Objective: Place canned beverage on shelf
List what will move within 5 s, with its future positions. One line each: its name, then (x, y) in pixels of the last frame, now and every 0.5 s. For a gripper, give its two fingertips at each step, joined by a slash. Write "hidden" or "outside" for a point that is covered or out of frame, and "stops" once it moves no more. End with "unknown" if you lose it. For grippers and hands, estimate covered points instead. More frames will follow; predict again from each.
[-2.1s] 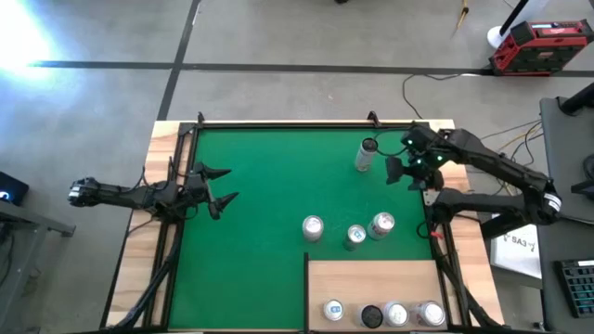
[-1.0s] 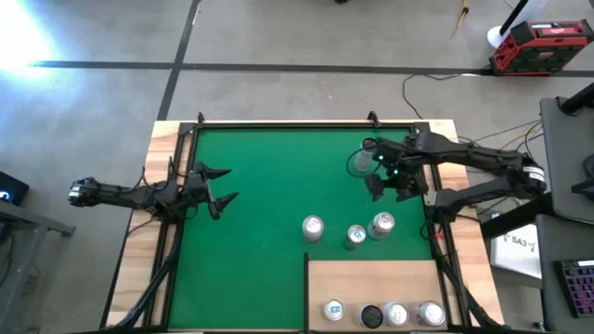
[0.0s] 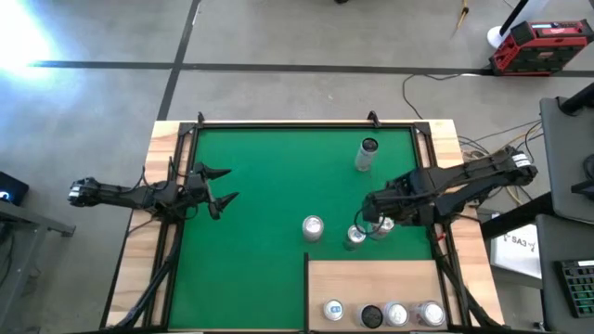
silver can with red lettering: (381, 225) (381, 225) (381, 225) (381, 225) (381, 225) (384, 228) (393, 236) (401, 247) (413, 261) (422, 272) (424, 279)
robot's right gripper: (372, 223)/(397, 226) (369, 224)/(394, 229) (370, 223)/(394, 230) (368, 225)/(392, 232) (370, 223)/(388, 228) (372, 227)/(390, 229) (381, 232)/(397, 226) (395, 254)/(405, 239) (410, 272)/(416, 253) (424, 284)/(428, 264) (425, 295)/(430, 274)

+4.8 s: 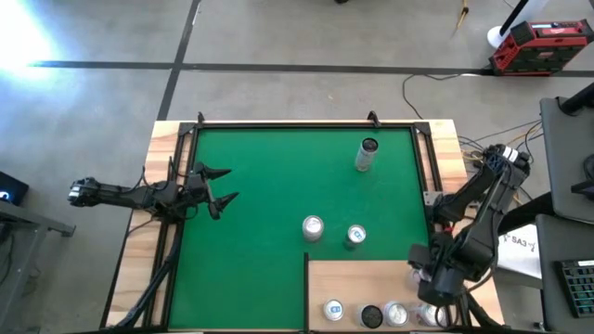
robot's right gripper: (424, 291)/(428, 270) (428, 297)/(433, 276) (425, 300)/(429, 278) (422, 299)/(427, 278) (421, 299)/(428, 276) (425, 301)/(433, 277) (425, 293)/(435, 269) (394, 267)/(410, 248) (365, 238)/(386, 227) (340, 235)/(362, 226) (307, 231)/(328, 219)

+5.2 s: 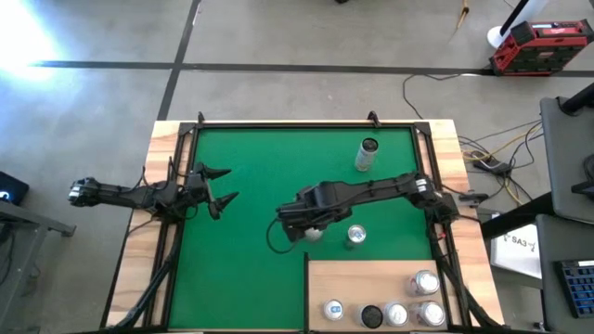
silver can with pink label: (313, 229) (313, 229) (313, 229) (313, 229) (313, 229) (322, 223) (340, 217) (365, 219) (389, 225) (399, 246) (392, 265)
robot's right gripper: (302, 228)/(324, 219) (300, 228)/(324, 222) (301, 230)/(324, 224) (299, 232)/(322, 228) (302, 232)/(319, 228) (310, 223)/(328, 219) (333, 213)/(351, 208) (362, 205)/(380, 203) (382, 227)/(400, 223) (392, 262)/(408, 253) (386, 278)/(401, 267)

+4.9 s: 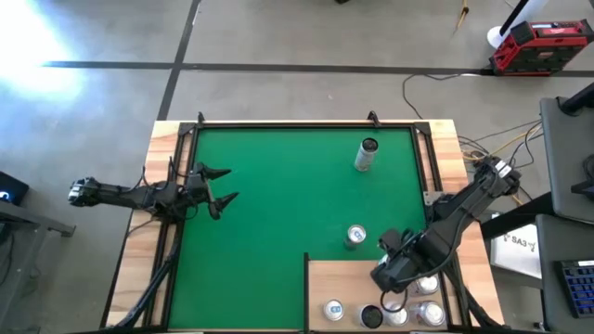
silver can with pink label: (392, 263) (393, 272) (393, 275) (394, 279) (393, 281) stops
robot's right gripper: (386, 277)/(401, 266) (385, 286)/(400, 274) (385, 288)/(401, 277) (388, 294)/(403, 282) (389, 297)/(403, 282) (391, 296)/(405, 282) (390, 297)/(404, 282) (388, 297)/(402, 283) (385, 299)/(402, 281) (387, 298)/(404, 279) (384, 291)/(401, 272)

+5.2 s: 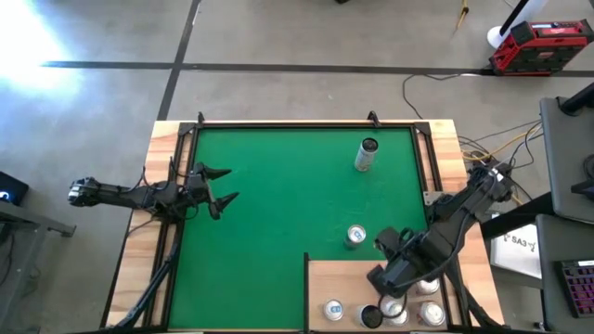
tall white can with black top: (366, 154) (366, 154) (366, 154) (366, 154) (366, 154) (366, 155) (364, 159) (366, 168) (368, 184) (379, 201) hidden
robot's right gripper: (380, 278)/(400, 261) (360, 219)/(382, 208) (367, 161)/(388, 152) (365, 155)/(382, 145) (359, 151)/(377, 142) (360, 151)/(376, 142) (361, 150)/(374, 145) (362, 161)/(376, 157) (363, 180)/(378, 177) (370, 200)/(386, 197) (383, 221)/(399, 218)

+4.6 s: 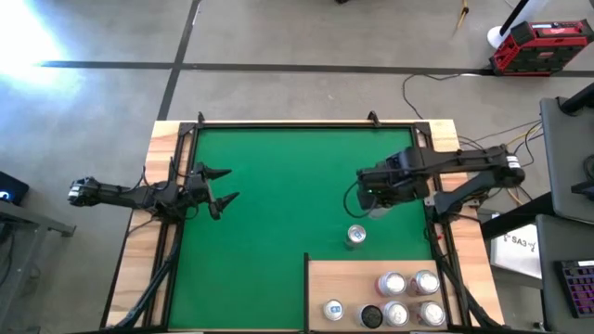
robot's right gripper: (375, 204)/(390, 201) (384, 225)/(400, 222) (379, 237)/(395, 232) (376, 251)/(391, 245) (366, 265)/(380, 256) (361, 275)/(376, 266) (358, 276)/(375, 271) (355, 277)/(373, 275) (356, 281)/(375, 280) stops

